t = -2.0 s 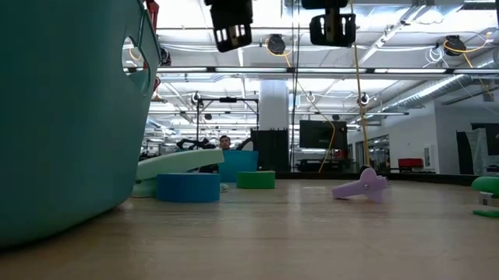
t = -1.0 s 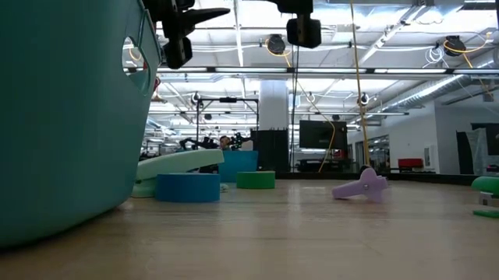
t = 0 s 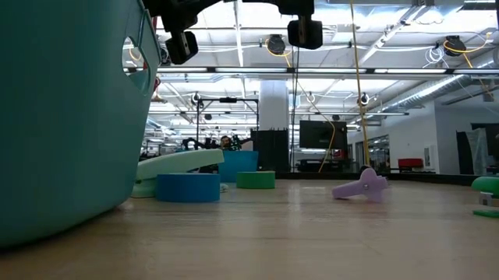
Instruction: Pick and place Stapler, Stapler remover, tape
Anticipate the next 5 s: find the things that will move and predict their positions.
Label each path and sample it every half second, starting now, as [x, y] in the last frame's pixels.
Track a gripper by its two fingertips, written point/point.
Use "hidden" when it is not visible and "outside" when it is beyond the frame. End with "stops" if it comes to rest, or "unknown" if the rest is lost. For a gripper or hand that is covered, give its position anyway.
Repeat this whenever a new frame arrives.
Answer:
left gripper: [235, 0]/[229, 0] [235, 6]/[232, 0] [231, 11]/[226, 0] [227, 16]/[220, 0] [225, 22]/[217, 0] [228, 5]/[218, 0] [230, 12]/[222, 0] [231, 11]/[223, 0] [231, 9]/[223, 0] [234, 4]/[228, 0] [225, 0]/[222, 0]
right gripper: [240, 1]/[240, 0] [242, 9]/[241, 0] [248, 6]/[248, 0] [255, 2]/[255, 0] [259, 0]/[259, 0] [255, 0]/[255, 0] [253, 0]/[253, 0] [246, 0]/[246, 0] [240, 0]/[240, 0] [241, 0]/[241, 0] [245, 0]/[248, 0]

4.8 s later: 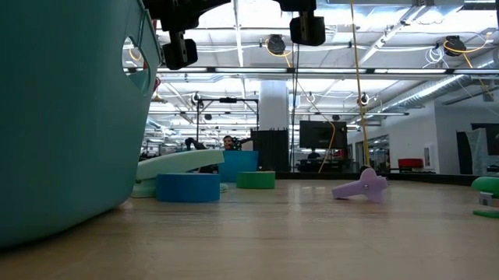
teal plastic basket: [64, 113] [64, 113] [64, 113] [64, 113] [64, 113] [64, 113] [64, 113] [64, 113] [65, 113] [69, 105] [70, 96]
left gripper: [235, 0]/[232, 0] [209, 0]/[207, 0] [144, 0]/[142, 0] [149, 0]/[147, 0] [128, 0]/[125, 0] outside outside outside outside outside outside
right gripper: [243, 0]/[245, 0] [248, 0]/[253, 0] [261, 0]/[264, 0] [265, 0]/[268, 0] [265, 0]/[268, 0] [256, 2]/[258, 0] [244, 5]/[246, 0] [236, 10]/[237, 0] [245, 12]/[247, 0] [257, 0]/[263, 0] [266, 0]/[271, 0]

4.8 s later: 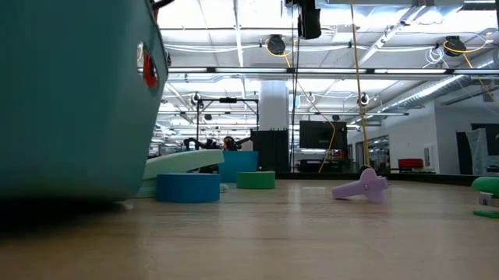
teal plastic basket: [71, 93] [69, 101] [66, 109] stops
right gripper: [267, 0]/[271, 0] [266, 0]/[271, 0] [265, 0]/[270, 0] [295, 37]/[290, 12] [387, 69]/[384, 45] [491, 96]/[497, 87] [480, 120]/[497, 114] [487, 147]/[497, 142] [487, 142]/[497, 136] [458, 85]/[497, 78] [478, 130]/[497, 126]

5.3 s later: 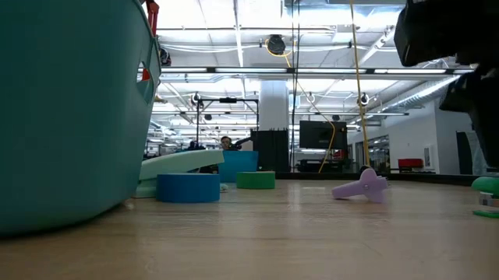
green stapler: [496, 197] [497, 198] [489, 192] [440, 153] [353, 76] [267, 0] hidden hidden hidden hidden [271, 0]
left gripper: outside outside outside outside outside [226, 0]/[211, 0] [246, 0]/[230, 0] stops
right gripper: [497, 173]/[497, 171] [497, 200]/[497, 202] [494, 198]/[497, 202] [458, 164]/[479, 170] [369, 85]/[379, 85] [281, 5]/[279, 0] [300, 0]/[300, 0] [292, 0]/[292, 0] [285, 0]/[285, 0] stops

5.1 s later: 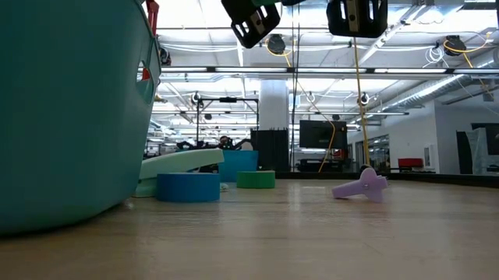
green stapler: [271, 0] [267, 0] [264, 0] [262, 0] hidden [261, 0] hidden hidden hidden [203, 33] hidden
left gripper: [249, 0]/[234, 0] [244, 7]/[225, 0] [239, 15]/[216, 0] [243, 19]/[218, 0] [253, 9]/[232, 0] [268, 7]/[248, 0] [265, 2]/[250, 0] [254, 0]/[243, 0] [236, 6]/[222, 5] [215, 30]/[185, 23] outside
right gripper: [284, 4]/[282, 0] [281, 3]/[280, 0] [278, 2]/[277, 0] [277, 2]/[276, 0] [279, 0]/[277, 0] [279, 0]/[277, 0] [280, 0]/[279, 0] [281, 0]/[280, 0] [287, 0]/[286, 0] [296, 0]/[297, 0] [294, 0]/[298, 0]

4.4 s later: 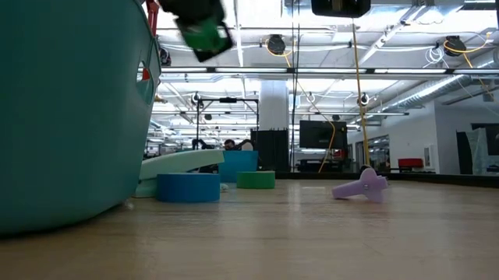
right gripper: [296, 0]/[296, 0] [295, 0]/[298, 0] [293, 0]/[300, 0] [301, 0]/[312, 0] [316, 0]/[331, 0] [315, 0]/[330, 0] [314, 0]/[329, 0] [311, 0]/[327, 0] [308, 0]/[324, 0] [302, 0]/[317, 0] [274, 0]/[284, 0]

